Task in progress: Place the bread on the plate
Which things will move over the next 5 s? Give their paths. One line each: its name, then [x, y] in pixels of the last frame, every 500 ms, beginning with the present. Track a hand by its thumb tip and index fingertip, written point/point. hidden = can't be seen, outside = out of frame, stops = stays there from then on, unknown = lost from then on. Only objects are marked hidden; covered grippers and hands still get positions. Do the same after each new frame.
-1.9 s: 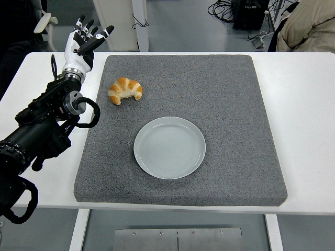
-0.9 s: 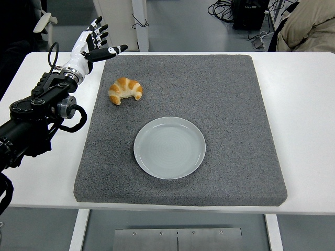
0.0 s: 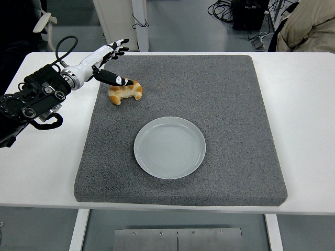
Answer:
croissant: [125, 90] [125, 90] [125, 90] [125, 90] [125, 90] [125, 89] [124, 86] [122, 76] [117, 48] [130, 31] [158, 38]
white and black robot hand: [132, 83]/[128, 40] [125, 88]/[128, 44] [122, 94]/[127, 50] [123, 97]/[127, 54] [125, 99]/[129, 58] [126, 100]/[131, 64] [126, 95]/[131, 72] [124, 84]/[129, 66] [117, 58]/[123, 38] [130, 42]/[138, 20] [157, 49]/[169, 26]

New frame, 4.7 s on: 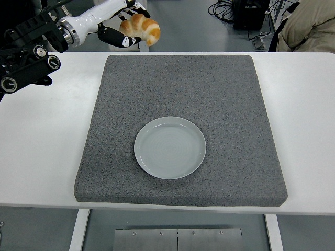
croissant: [140, 29] [169, 45] [178, 68] [175, 98] [173, 120] [169, 133] [171, 141] [170, 143] stops
white and black robot hand: [140, 39]/[149, 16] [168, 56]/[181, 33] [176, 78]/[193, 56] [173, 107]/[191, 88] [171, 129]/[188, 112] [166, 142]/[184, 126] [168, 148]/[185, 133] [168, 150]/[184, 135] [166, 151]/[185, 132] [165, 157]/[191, 123] [167, 124]/[180, 77]

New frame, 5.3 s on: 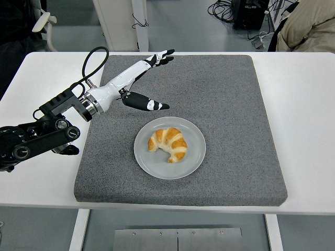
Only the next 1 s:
white and black robot hand: [169, 107]/[174, 51] [146, 71]/[128, 26] [137, 57]/[109, 29]

